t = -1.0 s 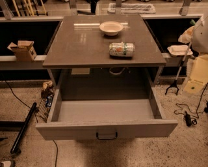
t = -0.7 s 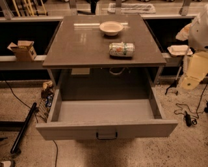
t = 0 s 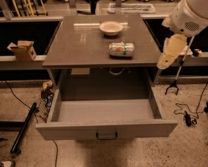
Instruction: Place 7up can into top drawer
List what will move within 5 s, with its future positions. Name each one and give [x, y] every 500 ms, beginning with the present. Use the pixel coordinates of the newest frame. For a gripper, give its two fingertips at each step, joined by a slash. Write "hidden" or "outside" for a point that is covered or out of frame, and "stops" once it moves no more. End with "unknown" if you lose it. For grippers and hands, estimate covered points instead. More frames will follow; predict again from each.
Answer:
7up can: [122, 50] [122, 50] [122, 50] [122, 50] [122, 50] [122, 50] [122, 50] [122, 49] [122, 48] [130, 52] [132, 62]
robot gripper: [161, 68]/[162, 59] [147, 63]/[147, 54] [133, 59]/[133, 50] [127, 58]/[128, 49] [121, 58]/[123, 48] [117, 58]/[119, 47] [118, 59]/[120, 47] [121, 57]/[122, 47] [123, 56]/[125, 47] [130, 61]/[132, 51] [133, 72]/[134, 62]

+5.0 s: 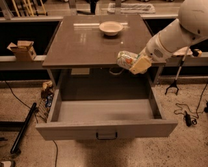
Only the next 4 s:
7up can: [132, 62] [131, 65] [128, 76] [126, 87] [124, 91] [123, 93] [124, 93] [125, 97] [124, 101]
robot gripper: [133, 72]/[134, 62] [131, 75]/[133, 65] [127, 85]/[130, 76] [124, 95]/[127, 86] [123, 99]/[126, 90] [121, 101]/[125, 92] [122, 100]/[126, 91] [121, 101]/[126, 91] [120, 103]/[126, 91]

